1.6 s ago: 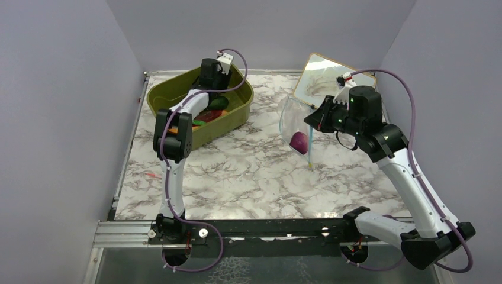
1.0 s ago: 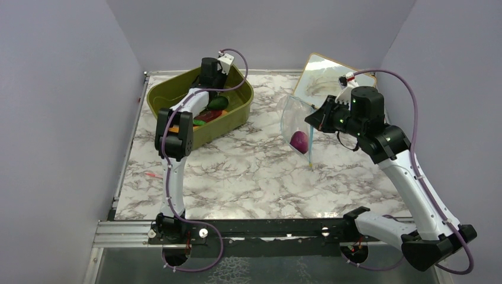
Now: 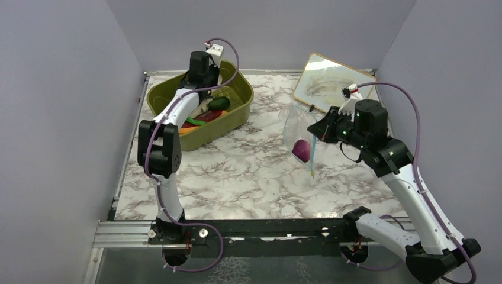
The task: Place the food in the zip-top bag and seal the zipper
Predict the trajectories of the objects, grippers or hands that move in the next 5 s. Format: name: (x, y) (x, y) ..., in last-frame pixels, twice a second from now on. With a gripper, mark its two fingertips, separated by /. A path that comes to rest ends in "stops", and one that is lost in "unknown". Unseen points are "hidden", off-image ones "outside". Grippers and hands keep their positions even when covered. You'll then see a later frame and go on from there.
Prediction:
clear zip-top bag: (300, 137) (295, 141) (290, 145) (285, 142) (279, 140) (281, 140) (285, 141) (290, 144) (290, 145) (286, 144) (282, 142)
purple onion: (301, 150) (296, 153) (291, 157) (285, 153) (279, 150) (281, 149) (284, 148) (287, 153) stops
white mushroom: (217, 80) (225, 86) (233, 92) (254, 107) (275, 123) (276, 126) (276, 129) (278, 135) (279, 140) stops
robot's left gripper: (214, 76)/(215, 77) (215, 65)/(215, 65) (227, 84)/(227, 84) (239, 94)/(239, 94) (271, 112)/(271, 112) (273, 117)/(273, 117) (273, 122)/(273, 122) (278, 125)/(279, 125) (280, 128)/(284, 128) (278, 127)/(286, 129) (270, 113)/(282, 116)
robot's right gripper: (309, 127)/(310, 127) (306, 134)/(306, 134) (299, 134)/(299, 134) (292, 131)/(292, 132) (289, 127)/(290, 127) (289, 126)/(289, 126) (287, 122)/(288, 123) (284, 125)/(284, 125) (284, 129)/(284, 129) (287, 129)/(288, 130) (290, 130)/(291, 130)

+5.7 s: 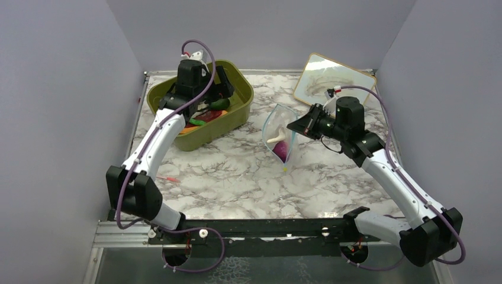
clear zip-top bag: (279, 136) (277, 138) (274, 141) (280, 138) (286, 134) (290, 130) (291, 125) (289, 124) (289, 124) stops
purple onion: (281, 150) (279, 154) (277, 157) (283, 152) (290, 146) (292, 142) (294, 139) (292, 139) (291, 138) stops
white mushroom: (277, 137) (275, 141) (274, 145) (280, 140) (287, 134) (290, 131) (293, 128) (293, 132) hidden hidden hidden
robot's left gripper: (213, 94)/(234, 89) (206, 86)/(229, 82) (200, 91)/(221, 88) (201, 98)/(219, 97) (204, 96)/(223, 97) (204, 97)/(222, 98) (191, 103)/(209, 97) (194, 101)/(212, 99) (209, 102)/(226, 106) (222, 103)/(230, 106) (224, 92)/(232, 94)
robot's right gripper: (288, 126)/(289, 126) (282, 131)/(283, 132) (283, 129)/(284, 130) (289, 131)/(289, 131) (295, 123)/(295, 123) (295, 122)/(295, 122) (300, 114)/(300, 114) stops

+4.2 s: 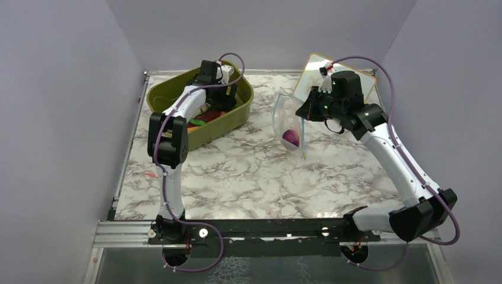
clear zip-top bag: (289, 123) (289, 121) (289, 119) (289, 118) (290, 118) (290, 119) (288, 133) (283, 132) (280, 129) (281, 121) (278, 124)
purple onion: (291, 138) (291, 136) (291, 134) (291, 133) (291, 133) (291, 134) (291, 148) (286, 146) (280, 140) (277, 134) (278, 136)
dark green avocado: (222, 103) (223, 101) (223, 100) (224, 98) (224, 99) (224, 96) (228, 78) (243, 84) (271, 108) (275, 117) (274, 121)
robot's left gripper: (217, 101)/(232, 106) (224, 103)/(228, 105) (223, 86)/(236, 90) (222, 89)/(236, 93) (222, 96)/(232, 98) (222, 93)/(233, 94) (224, 74)/(236, 74) (240, 84)/(249, 82) (271, 104)/(278, 103) (274, 116)/(281, 115) (269, 116)/(282, 115)
robot's right gripper: (297, 112)/(297, 113) (297, 111)/(298, 111) (298, 108)/(299, 108) (298, 105)/(299, 106) (298, 105)/(299, 106) (300, 105)/(300, 105) (298, 121)/(299, 121) (291, 120)/(292, 120) (289, 115)/(289, 115) (287, 106)/(287, 106) (285, 109)/(285, 110)

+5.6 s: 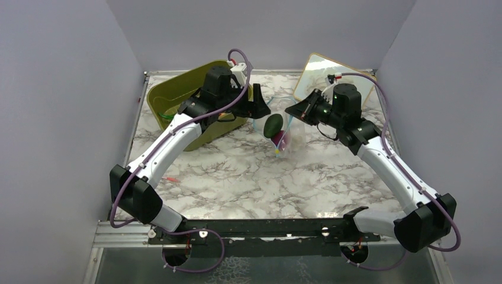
clear zip-top bag: (275, 128) (276, 127) (281, 125) (286, 125) (287, 127) (288, 132) (288, 134) (289, 136) (295, 134) stops
purple onion: (279, 139) (274, 139) (278, 142) (288, 145) (284, 147) (285, 151) (287, 155) (289, 159) (290, 158) stops
dark green avocado: (273, 126) (272, 125) (284, 126) (299, 129) (293, 132) (292, 136) (296, 140) (300, 144) (300, 142) (300, 139) (298, 138)
robot's left gripper: (254, 108)/(270, 111) (262, 117)/(263, 117) (270, 108)/(270, 109) (268, 110)/(268, 110) (257, 105)/(271, 109) (234, 85)/(257, 92) (202, 90)/(222, 97) (199, 83)/(217, 91) (197, 91)/(213, 99) (198, 98)/(212, 106) (202, 100)/(211, 104)
robot's right gripper: (286, 110)/(287, 110) (288, 111)/(288, 112) (296, 113)/(297, 113) (299, 109)/(299, 110) (300, 113)/(301, 114) (302, 119)/(302, 119) (299, 123)/(300, 123) (301, 125)/(302, 125) (305, 119)/(306, 119) (301, 115)/(301, 115) (301, 115)/(301, 116)

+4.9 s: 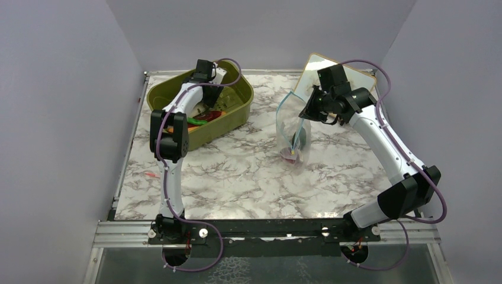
clear zip-top bag: (293, 131) (293, 129) (291, 136) (287, 143) (286, 144) (283, 141) (280, 139) (278, 137) stops
purple onion: (290, 155) (289, 153) (289, 161) (286, 168) (285, 168) (279, 164) (277, 161) (276, 159) (280, 157) (288, 159) (285, 158)
dark green avocado: (299, 139) (294, 133) (294, 143) (290, 148) (291, 149) (285, 145) (284, 143) (284, 141) (287, 139) (293, 141) (290, 142)
grey toy fish: (201, 107) (201, 106) (199, 92) (209, 84) (223, 80) (243, 85) (262, 96) (278, 108) (279, 122) (279, 131) (280, 132)
robot's left gripper: (202, 100)/(211, 104) (203, 97)/(212, 101) (201, 76)/(211, 78) (213, 68)/(222, 70) (222, 61)/(231, 62) (241, 67)/(246, 66) (271, 74)/(273, 73) (278, 93)/(281, 93) (280, 108)/(283, 109) (278, 113)/(284, 115) (262, 104)/(274, 109)
robot's right gripper: (301, 115)/(302, 116) (303, 115)/(304, 115) (300, 121)/(301, 122) (295, 136)/(295, 136) (294, 132)/(294, 132) (292, 128)/(292, 128) (289, 124)/(289, 124) (289, 121)/(289, 122) stops

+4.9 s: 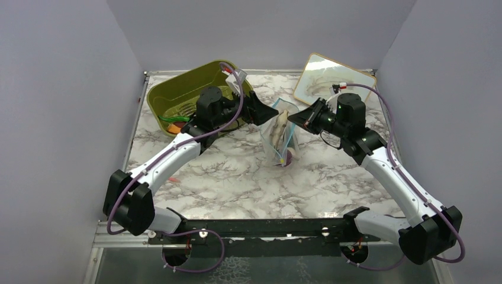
clear zip-top bag: (281, 134) (280, 135) (280, 134) (282, 135) (285, 139) (285, 139) (283, 138) (284, 143) (285, 147) (281, 146) (280, 146)
purple onion: (285, 158) (282, 161) (277, 160) (282, 161) (293, 164) (295, 164) (290, 161) (290, 164) stops
grey toy fish: (279, 132) (280, 133) (279, 137) (283, 140) (287, 144) (287, 144) (284, 140) (283, 142) (282, 145) stops
robot's left gripper: (267, 106)/(278, 111) (261, 116)/(269, 119) (278, 115)/(278, 115) (275, 114)/(275, 114) (273, 113)/(275, 114) (265, 106)/(279, 112) (246, 92)/(267, 100) (214, 89)/(237, 92) (202, 95)/(222, 98) (183, 96)/(201, 97) (178, 109)/(198, 107)
robot's right gripper: (289, 118)/(289, 118) (289, 117)/(289, 117) (290, 121)/(290, 122) (294, 118)/(295, 119) (297, 119)/(297, 120) (298, 120)/(298, 120) (297, 124)/(298, 125) (297, 126)/(297, 126) (301, 137)/(301, 137) (295, 135)/(296, 135) (296, 136)/(296, 136)

